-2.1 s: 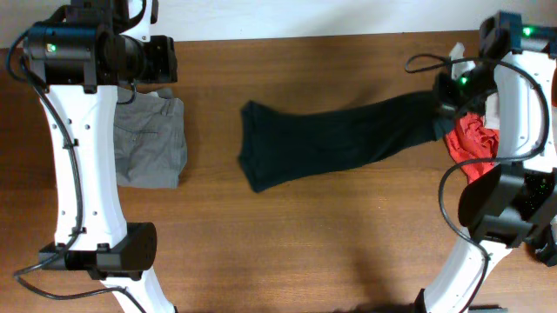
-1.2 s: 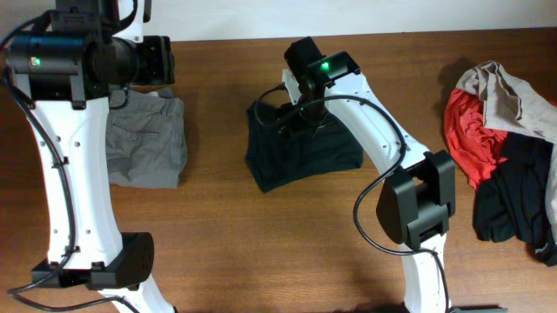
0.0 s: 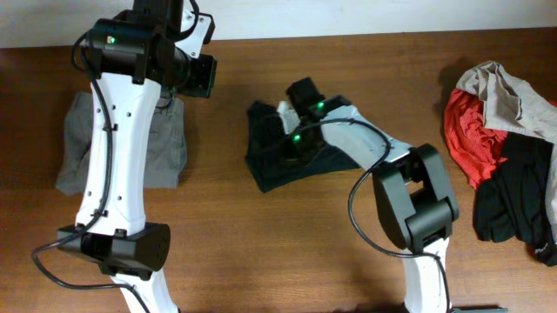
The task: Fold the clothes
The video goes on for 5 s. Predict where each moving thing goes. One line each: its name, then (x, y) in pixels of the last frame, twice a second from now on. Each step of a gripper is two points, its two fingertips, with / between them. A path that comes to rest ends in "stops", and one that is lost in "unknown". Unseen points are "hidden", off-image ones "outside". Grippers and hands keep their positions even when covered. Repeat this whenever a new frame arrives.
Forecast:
robot's left gripper: (206, 82)/(206, 82) (203, 82)/(207, 83) (266, 116)/(268, 117) (277, 127)/(280, 129) (281, 133)/(286, 135) (228, 144)/(228, 144) (242, 125)/(243, 125) (281, 127)/(282, 128) (266, 131)/(266, 131) (195, 131)/(195, 131) (273, 148)/(275, 148)
robot's right gripper: (275, 162)/(275, 162) (274, 147)/(274, 147) (339, 148)/(339, 148) (350, 161)/(350, 161) stops

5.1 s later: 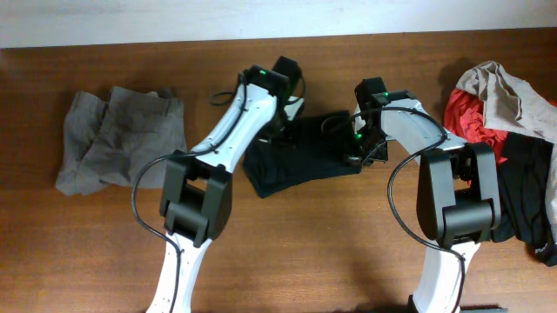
dark green garment: (298, 150) (297, 151) (296, 152) (295, 152) (295, 152) (295, 152) (300, 152) (324, 154) (328, 151) (322, 154) (321, 155)
robot's left gripper: (283, 148)/(285, 148) (276, 181)/(276, 181) (221, 172)/(221, 172) (221, 147)/(221, 147) (186, 88)/(219, 91) (151, 69)/(212, 74) (148, 76)/(209, 81) (147, 80)/(208, 85) stops
robot's right gripper: (351, 165)/(351, 165) (351, 166)/(352, 166) (351, 166)/(352, 166) (338, 167)/(344, 167) (351, 130)/(376, 137) (346, 139)/(369, 147) (330, 153)/(335, 154) (368, 144)/(368, 144) (335, 139)/(340, 138) (294, 150)/(320, 143) (332, 128)/(334, 128)

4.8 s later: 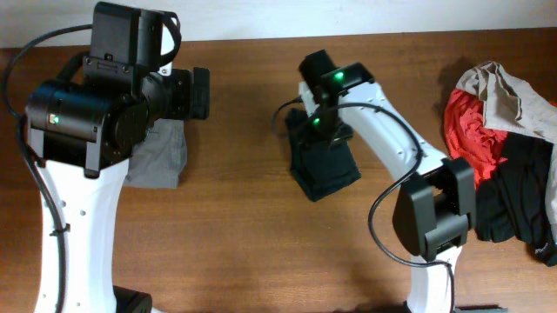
robot's left gripper: (145, 82)/(206, 87) (145, 82)/(206, 87) (145, 81)/(206, 86) (149, 79)/(209, 84) (184, 92)/(235, 98) (231, 127)/(270, 123) (282, 167)/(314, 158) (293, 179)/(323, 164) (292, 168)/(322, 153) (290, 169)/(320, 154) (288, 170)/(317, 155)
robot's right gripper: (303, 147)/(328, 140) (312, 134)/(312, 134) (301, 148)/(306, 148) (339, 163)/(339, 163) (339, 178)/(345, 177) (330, 141)/(369, 140) (389, 120)/(425, 136) (389, 120)/(425, 136) (386, 125)/(417, 140) (351, 150)/(351, 150) (331, 152)/(331, 152)

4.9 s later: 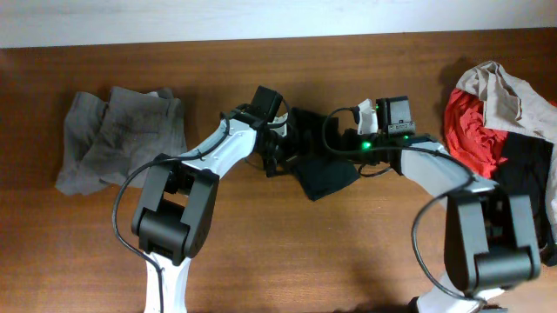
dark green garment: (322, 153) (322, 153) (320, 156) (321, 159) (292, 124) (180, 81) (144, 102) (137, 118) (133, 119) stops
robot's left gripper: (289, 170)/(319, 155) (277, 157)/(306, 143) (299, 160)/(317, 148) (308, 163)/(309, 162) (281, 124)/(282, 123) (168, 66)/(169, 64) (122, 90)/(123, 88) (129, 131)/(130, 126) (72, 112)/(75, 80) (69, 90)/(106, 84) (100, 146)/(164, 153)
robot's right gripper: (331, 148)/(332, 148) (327, 156)/(327, 156) (325, 158)/(325, 158) (323, 159)/(323, 159) (369, 136)/(369, 137) (375, 149)/(375, 149) (376, 153)/(377, 153) (376, 158)/(377, 158) (375, 161)/(378, 162) (390, 128)/(394, 129) (422, 115)/(466, 106)

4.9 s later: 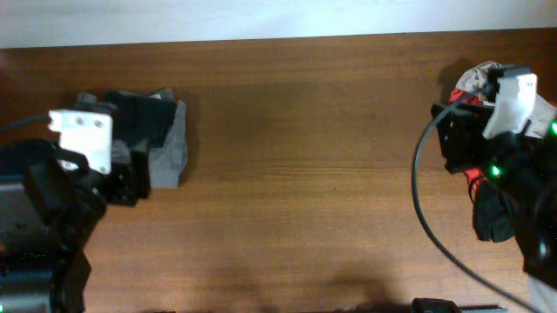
robot's left gripper: (101, 137)/(155, 144) (105, 148)/(167, 156) (107, 149)/(169, 157) (107, 149)/(169, 157) (107, 148)/(169, 157) (107, 148)/(169, 157) (107, 148)/(169, 157) (108, 156)/(170, 164) (155, 172)/(203, 185) (160, 197)/(207, 208) (161, 196)/(207, 207)
robot's right gripper: (432, 109)/(449, 105) (416, 125)/(469, 115) (399, 153)/(445, 145) (419, 231)/(485, 201) (385, 215)/(430, 201) (378, 217)/(419, 207) stops

